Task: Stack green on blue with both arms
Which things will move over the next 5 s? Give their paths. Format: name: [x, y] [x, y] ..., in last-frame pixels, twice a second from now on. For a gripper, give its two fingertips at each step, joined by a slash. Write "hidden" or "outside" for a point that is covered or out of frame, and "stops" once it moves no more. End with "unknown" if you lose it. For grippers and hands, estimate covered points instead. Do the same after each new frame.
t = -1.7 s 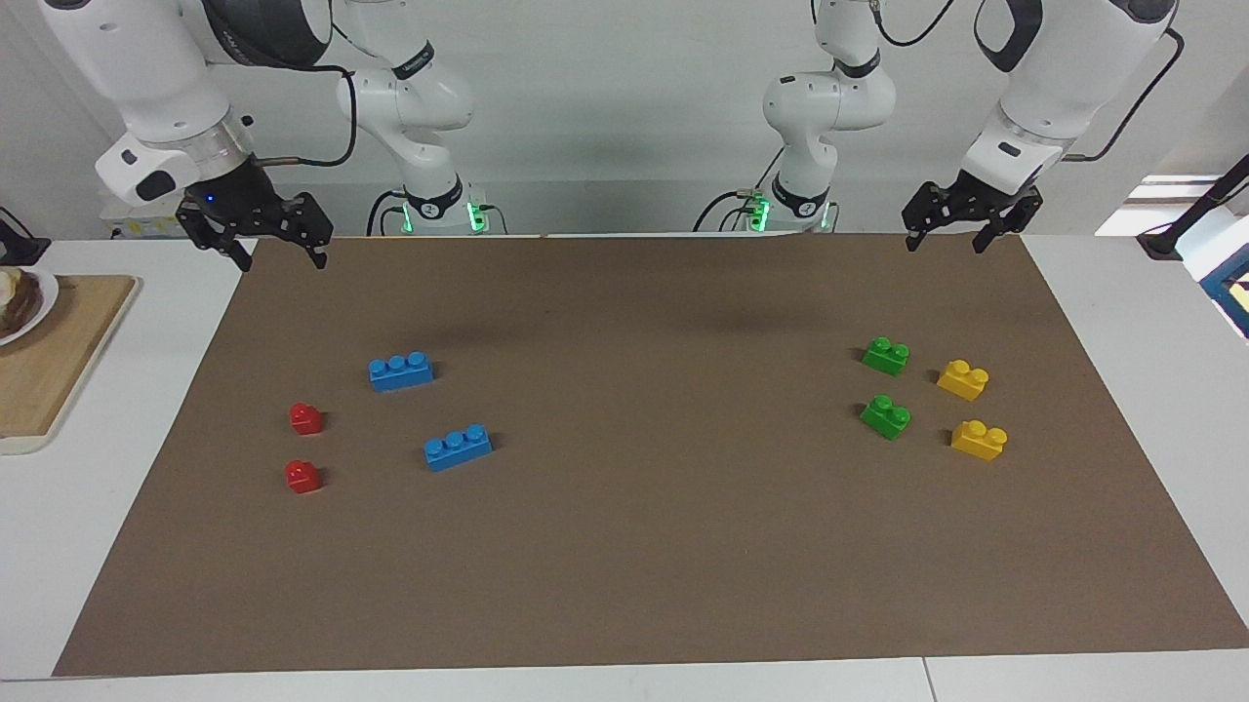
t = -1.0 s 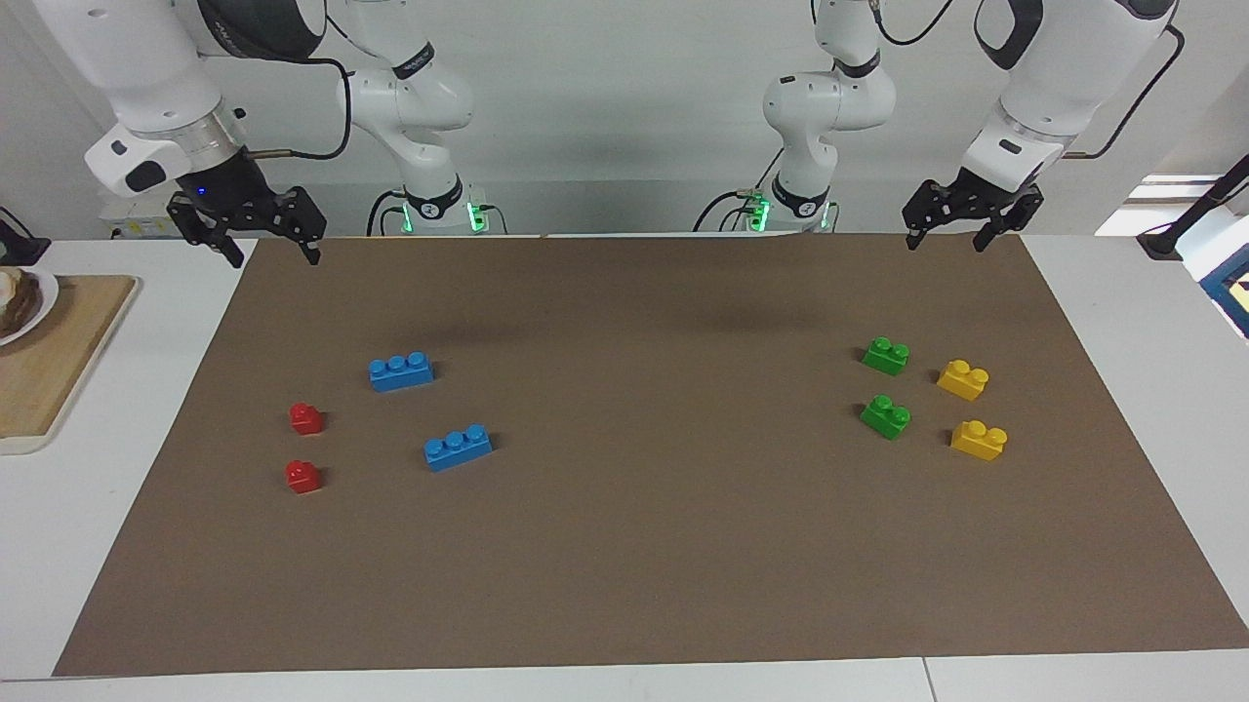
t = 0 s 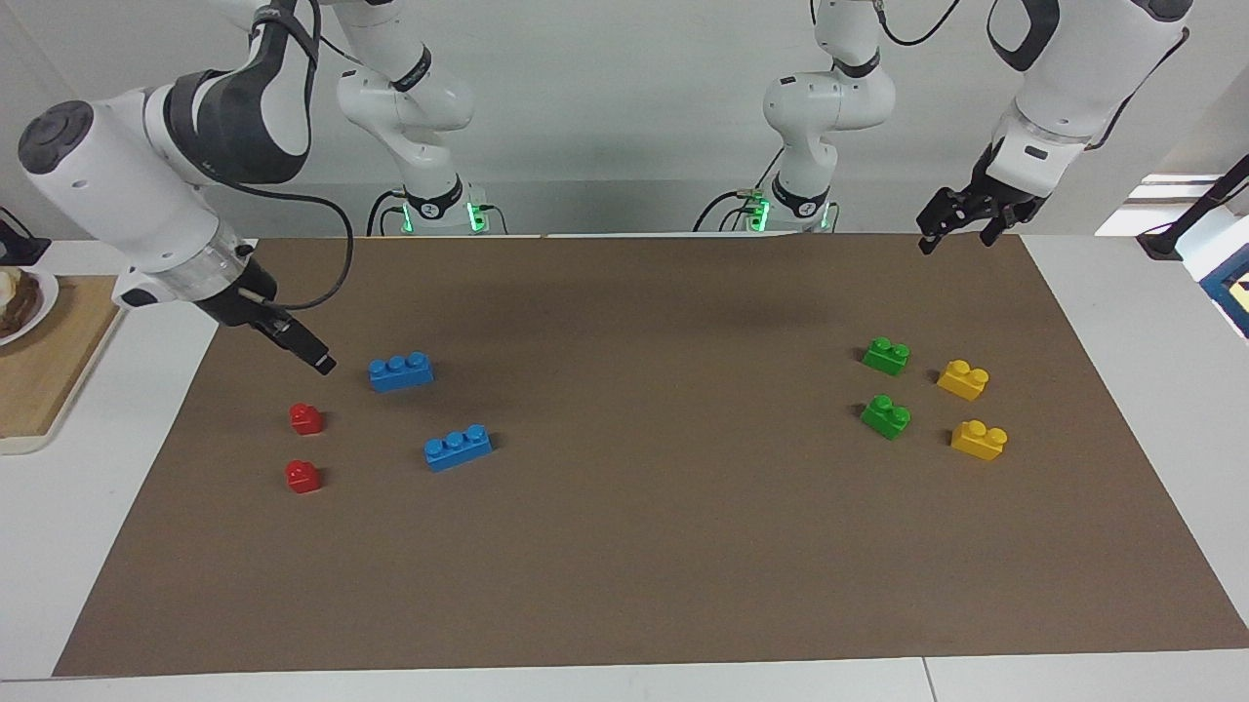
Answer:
robot's left gripper: [928, 249]/[985, 241] [927, 272]/[968, 248] [913, 319]/[948, 292] [905, 386]/[930, 352] [896, 416]/[918, 381] [872, 426]/[896, 392] [876, 430]/[899, 395] [883, 435]/[904, 400] [887, 436]/[904, 407] [889, 431]/[896, 418] [889, 431]/[897, 418]
robot's right gripper: [289, 341]/[328, 367] [332, 386]/[345, 428] [382, 404]/[388, 452] [424, 402]/[431, 452] [425, 411]/[431, 461] [433, 426]/[437, 475] [442, 431]/[447, 479] stops

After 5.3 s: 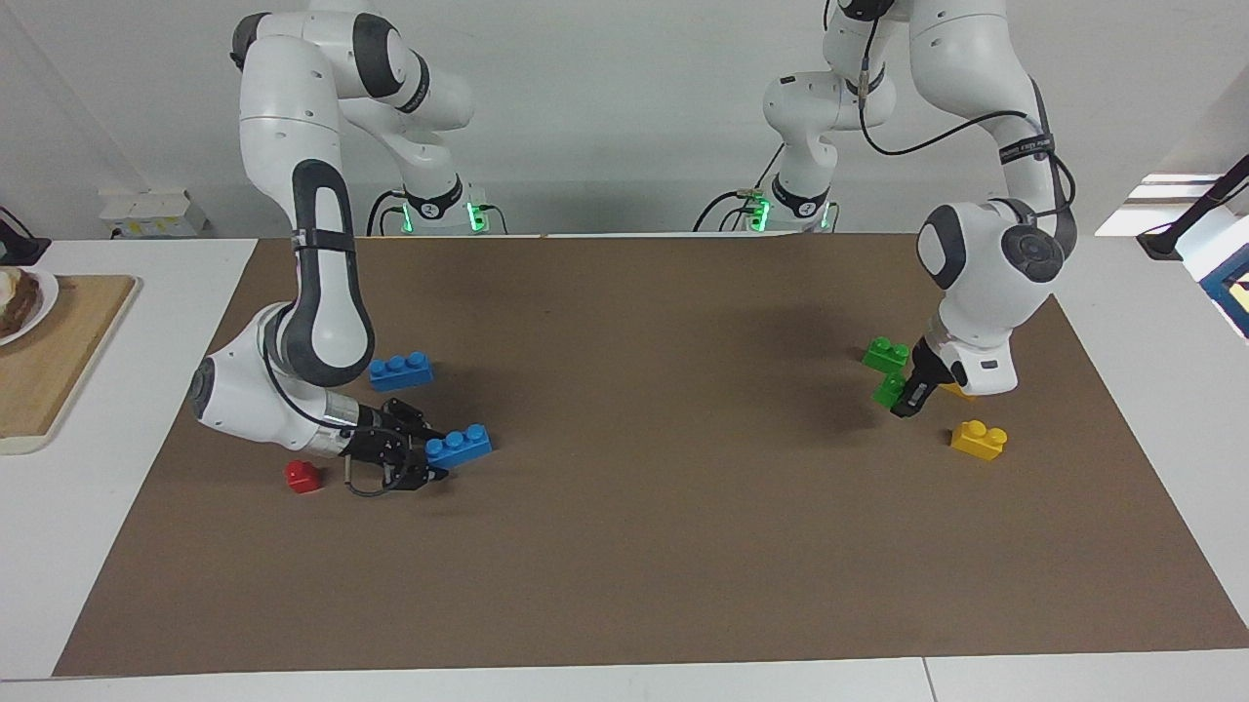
long blue brick: [457, 447] [464, 446] [528, 437] [618, 420] [661, 413] stops
green brick: [898, 392] [901, 348] [886, 335] [873, 330] [850, 330] [781, 339] [707, 361] [669, 380] [665, 386] stops
robot's left gripper: [900, 414]/[908, 400] [901, 371]/[907, 355] [892, 358]/[890, 340] [889, 349]/[884, 331] [864, 349]/[858, 331] [802, 358]/[796, 341] [722, 380]/[717, 364] [685, 397]/[680, 382] [677, 402]/[672, 387] [675, 404]/[671, 389] [674, 412]/[671, 397]
robot's right gripper: [442, 442]/[445, 476] [449, 449]/[452, 466] [507, 438]/[509, 457] [606, 414]/[607, 434] [646, 409]/[645, 427] stops

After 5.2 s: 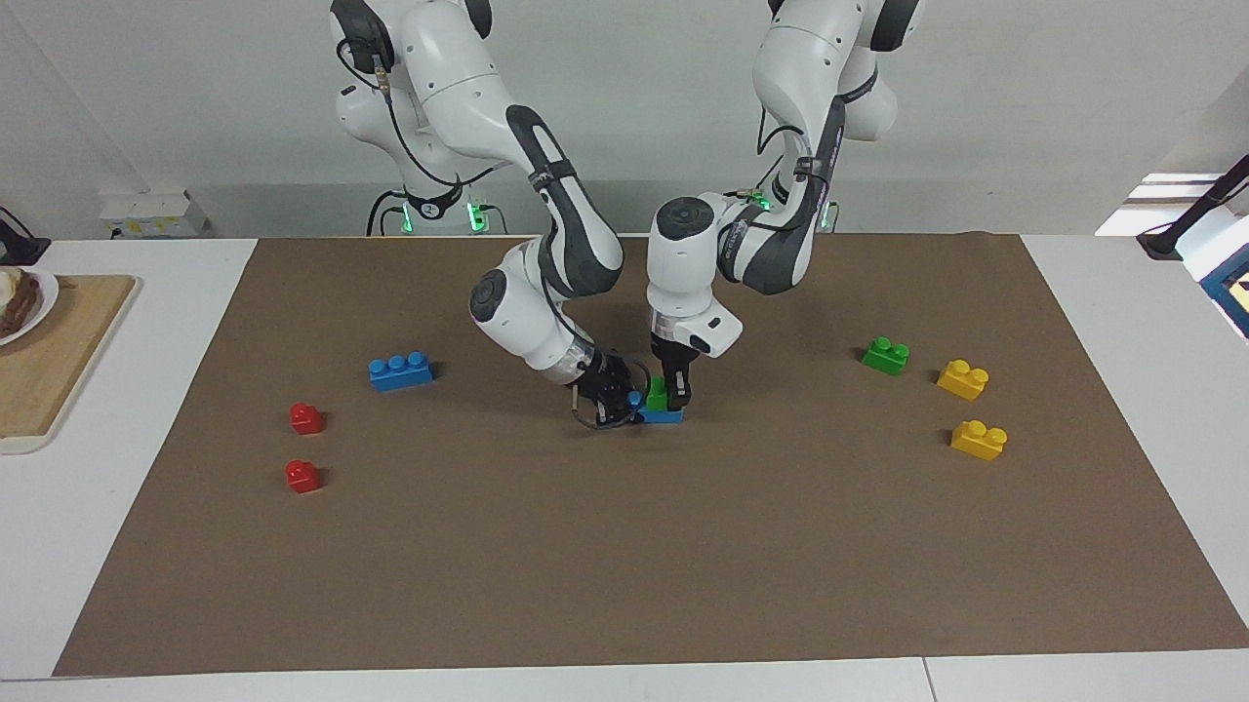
robot's left gripper: [674, 413]/[671, 397] [675, 422]/[670, 394] [685, 412]/[677, 370] [703, 378]/[701, 335] [785, 380]/[796, 336] [884, 359]/[911, 321] [924, 328]/[977, 311] [935, 297]/[997, 288] [928, 287]/[989, 281] stops
robot's right gripper: [641, 405]/[641, 421] [641, 404]/[640, 421] [641, 404]/[640, 421] [638, 400]/[637, 426] [626, 393]/[623, 439] [603, 391]/[597, 439] [497, 368]/[492, 419] [402, 333]/[419, 373] [327, 295]/[379, 309] [279, 246]/[350, 241] [280, 245]/[350, 240]

